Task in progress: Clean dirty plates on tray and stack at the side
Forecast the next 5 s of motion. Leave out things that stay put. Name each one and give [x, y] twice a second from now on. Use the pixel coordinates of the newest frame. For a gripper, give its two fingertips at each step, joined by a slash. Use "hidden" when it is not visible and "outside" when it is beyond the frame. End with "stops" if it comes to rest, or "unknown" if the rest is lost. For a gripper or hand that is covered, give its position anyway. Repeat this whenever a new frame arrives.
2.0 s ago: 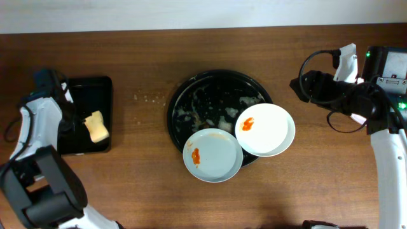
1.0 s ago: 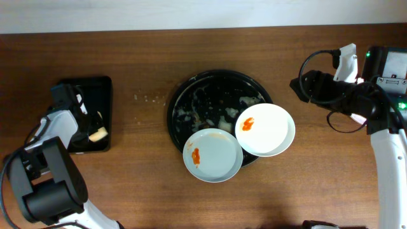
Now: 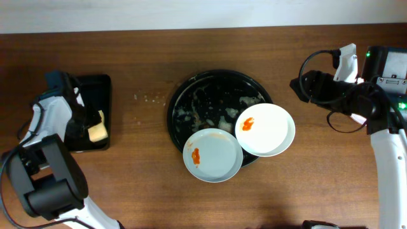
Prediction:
yellow sponge: [97, 127] [98, 127] [99, 127] [99, 128] [99, 128] [99, 128] [96, 125] [90, 116] [99, 109] [156, 97] [229, 105]
robot's left gripper: [87, 128]/[99, 122] [97, 129]/[101, 127] [99, 129]/[99, 129] [85, 126]/[100, 120] [92, 134]/[106, 128] [95, 133]/[105, 129] [100, 130]/[100, 130] [87, 115]/[87, 115] [92, 120]/[92, 120] [155, 96]/[155, 96] [232, 101]/[232, 101]
robot's right gripper: [292, 83]/[309, 90] [292, 83]/[309, 90] [292, 83]/[309, 90] [292, 83]/[309, 90] [292, 83]/[309, 90] [292, 83]/[309, 90] [292, 83]/[309, 90] [292, 83]/[309, 90] [292, 83]/[310, 90] [296, 83]/[318, 91] [289, 114]/[298, 119]

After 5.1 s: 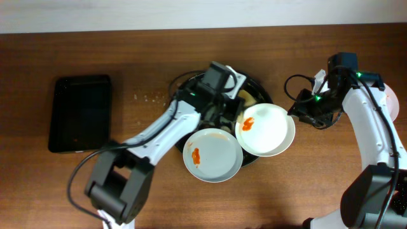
yellow sponge: [244, 107] [252, 125] [231, 109] [230, 108] [231, 107] [233, 111] [233, 112] [231, 111] [229, 105] [228, 96] [226, 96]
white plate: [265, 130] [265, 130] [249, 115] [246, 114] [244, 113] [244, 114] [244, 114] [244, 114] [243, 114] [243, 115] [252, 118]
pale grey plate: [212, 155] [212, 155] [209, 154] [209, 154] [209, 154] [208, 153] [208, 153] [207, 153] [205, 153] stops
robot's left gripper: [241, 105]/[241, 105] [253, 126]/[253, 126] [231, 109]/[231, 109] [229, 107]/[229, 107] [231, 104]/[231, 104] [237, 107]/[237, 107] [237, 117]/[237, 117] [230, 113]/[230, 113] [221, 105]/[221, 105] [212, 92]/[212, 92] [222, 93]/[222, 93]
robot's right gripper: [288, 114]/[298, 119] [288, 113]/[298, 118] [286, 113]/[300, 119] [267, 114]/[275, 116] [267, 123]/[272, 125] [267, 125]/[267, 125] [267, 125]/[267, 125] [267, 125]/[267, 125] [266, 127]/[266, 127] [266, 127]/[266, 127] [283, 117]/[283, 117]

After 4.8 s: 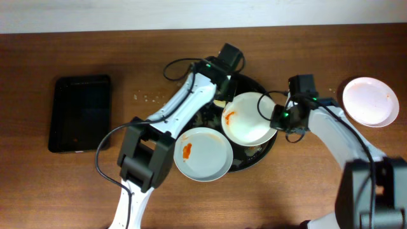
yellow sponge: [225, 94] [228, 99] [235, 107] [249, 112] [242, 121] [226, 113] [234, 115] [241, 118] [245, 123] [246, 124] [236, 117]
white plate: [250, 119] [254, 116] [259, 114] [260, 111] [261, 113] [258, 113] [263, 106] [266, 103] [264, 104] stops
robot's left gripper: [223, 93]/[223, 93] [228, 98]/[228, 98] [238, 108]/[238, 108] [251, 113]/[251, 113] [242, 123]/[242, 123] [226, 114]/[226, 114] [230, 112]/[230, 112] [242, 118]/[242, 118] [248, 126]/[248, 126] [247, 125]/[247, 125] [232, 114]/[232, 114]
robot's right gripper: [278, 123]/[278, 123] [282, 116]/[282, 116] [287, 113]/[287, 113] [288, 111]/[288, 111] [288, 112]/[288, 112] [287, 113]/[287, 113] [294, 109]/[294, 109] [290, 99]/[290, 99] [288, 100]/[288, 100] stops

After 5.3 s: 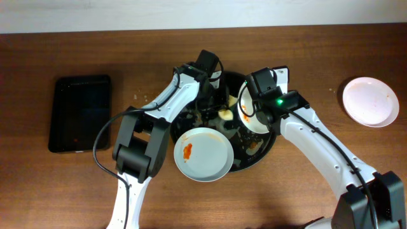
yellow sponge: [228, 108] [239, 112] [242, 118] [230, 111] [235, 113] [236, 115] [229, 112] [234, 114] [244, 129] [226, 110] [220, 104]
pale grey plate: [203, 155] [203, 155] [206, 156] [214, 158] [218, 159] stops
robot's left gripper: [230, 109]/[230, 109] [243, 111]/[243, 111] [243, 123]/[243, 123] [229, 111]/[229, 111] [240, 113]/[240, 113] [239, 119]/[239, 119] [225, 110]/[225, 110] [236, 116]/[236, 116] [245, 130]/[245, 130] [224, 106]/[224, 106] [221, 109]/[221, 109]
robot's right gripper: [285, 101]/[285, 100] [282, 101]/[283, 101] [282, 102]/[283, 102] [276, 102]/[276, 102] [276, 102]/[276, 102] [276, 102]/[277, 102] [277, 103]/[277, 103] [277, 103]/[277, 103] [277, 103]/[277, 103] [277, 103]/[277, 103] [282, 96]/[282, 95]

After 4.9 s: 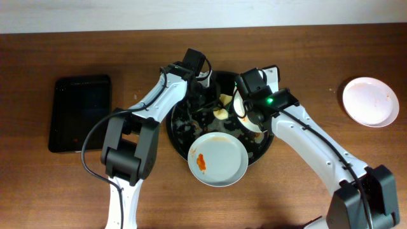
yellow sponge: [223, 106] [212, 97] [205, 96] [219, 106] [228, 114] [234, 121] [231, 119] [223, 109] [224, 111] [225, 112] [222, 108]
white plate: [254, 104] [263, 97] [258, 97] [256, 101] [254, 103] [251, 104] [248, 105] [245, 106] stops
robot's left gripper: [224, 108]/[224, 108] [212, 96]/[212, 96] [204, 96]/[204, 96] [220, 103]/[220, 103] [233, 121]/[233, 121] [242, 126]/[242, 126] [231, 116]/[231, 116] [226, 110]/[226, 110] [239, 122]/[239, 122] [236, 117]/[236, 117] [225, 104]/[225, 104]
robot's right gripper: [280, 99]/[280, 99] [282, 88]/[282, 88] [279, 88]/[279, 88] [282, 95]/[282, 95] [277, 101]/[277, 101] [277, 101]/[277, 101] [271, 101]/[271, 101] [272, 101]/[272, 101] [272, 100]/[272, 100] [267, 101]/[267, 101] [268, 102]/[268, 102]

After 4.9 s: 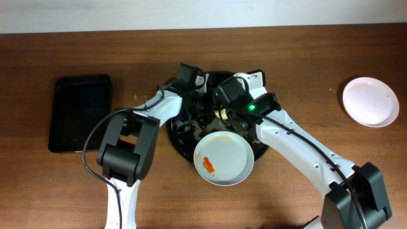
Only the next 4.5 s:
yellow sponge: [223, 109] [221, 106] [211, 104] [211, 104] [211, 104] [211, 104] [211, 104] [203, 105] [121, 92] [90, 111]
white plate: [242, 106] [242, 106] [259, 83] [270, 89] [295, 93] [326, 96] [357, 99] [369, 101] stops
robot's left gripper: [225, 106]/[225, 106] [224, 107]/[224, 107] [213, 105]/[213, 105] [212, 105]/[212, 105] [212, 105]/[212, 105] [212, 105]/[212, 105] [212, 106]/[212, 106] [204, 105]/[204, 105] [117, 93]/[117, 93] [90, 112]/[90, 112]
robot's right gripper: [268, 102]/[268, 102] [271, 101]/[271, 101] [284, 83]/[285, 83] [290, 87]/[290, 87] [357, 93]/[357, 93] [402, 113]/[402, 113] [385, 109]/[392, 124] [373, 76]/[383, 91] [284, 98]/[300, 103] [255, 119]/[271, 120]

